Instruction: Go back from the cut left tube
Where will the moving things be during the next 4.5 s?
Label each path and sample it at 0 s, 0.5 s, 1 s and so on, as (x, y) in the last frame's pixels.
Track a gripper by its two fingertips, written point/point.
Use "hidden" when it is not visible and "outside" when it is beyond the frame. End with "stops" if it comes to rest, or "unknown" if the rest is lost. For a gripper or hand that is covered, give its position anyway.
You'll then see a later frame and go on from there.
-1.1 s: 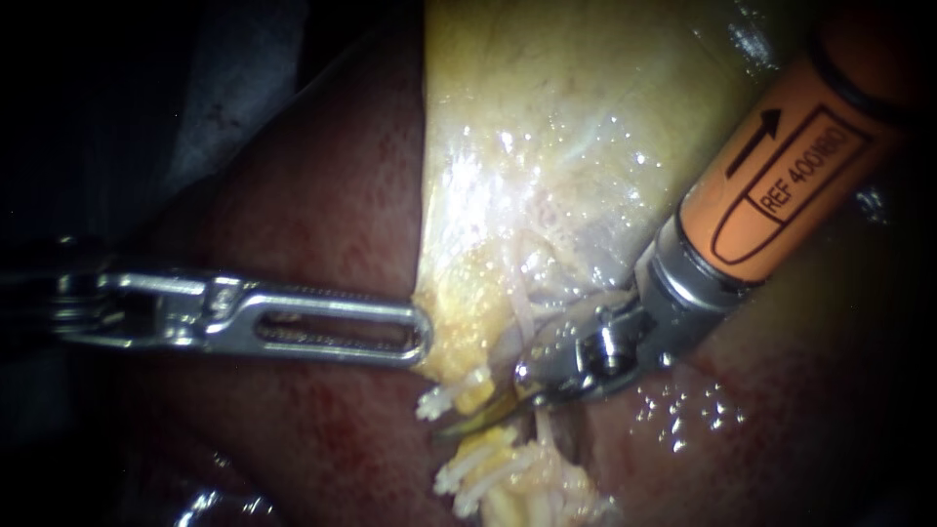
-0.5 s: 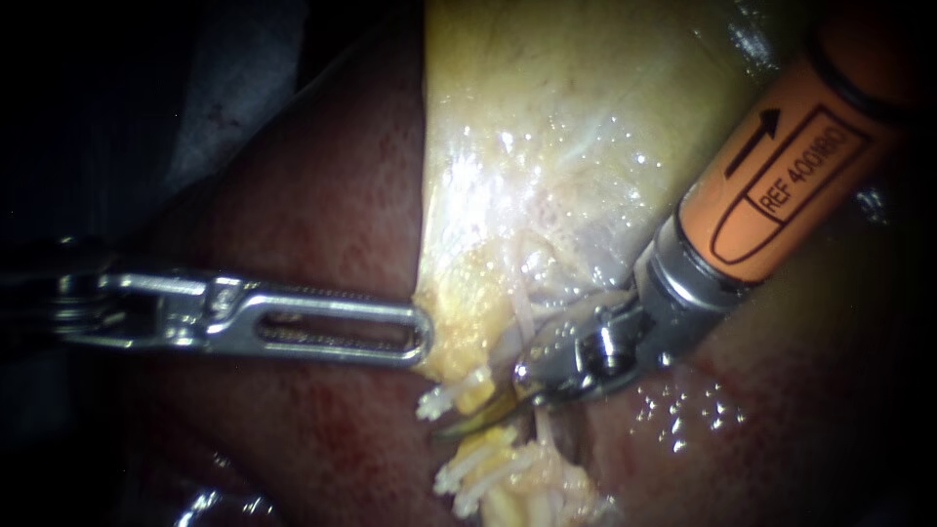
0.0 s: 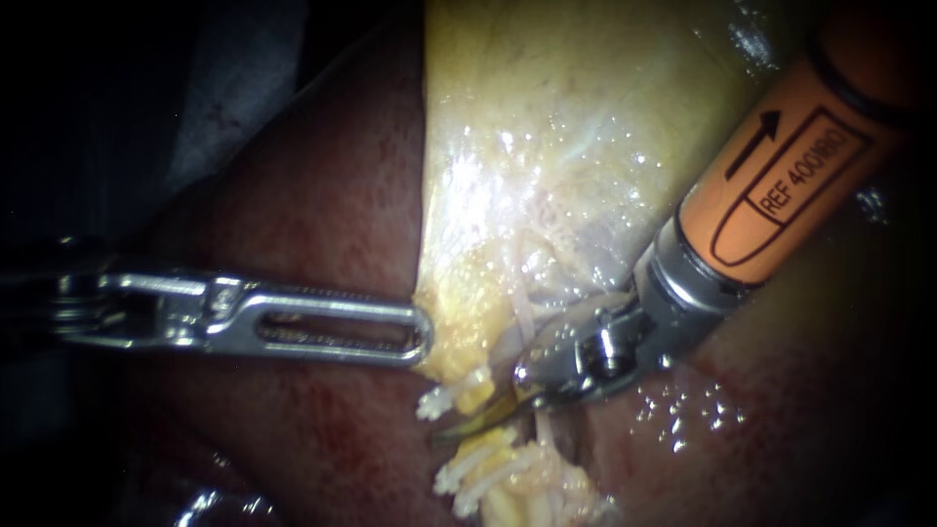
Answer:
yellow clipped tube: (461, 369) (461, 369) (461, 369) (461, 369) (459, 366) (458, 366) (458, 366) (460, 366) (479, 365) (493, 363)
left gripper: (430, 331)/(427, 338) (430, 331)/(427, 338) (430, 331)/(427, 338) (430, 331)/(427, 338) (427, 331)/(424, 338) (426, 331)/(423, 338) (426, 331)/(423, 338) (430, 331)/(427, 338) (454, 329)/(451, 337) (473, 329)/(470, 337)
right gripper: (432, 436)/(429, 441) (435, 436)/(432, 441) (445, 439)/(447, 445) (444, 422)/(451, 467) (472, 411)/(488, 458) (553, 378)/(575, 427) (666, 305)/(695, 362) (717, 263)/(750, 325) (720, 265)/(751, 328) (722, 269)/(753, 332)

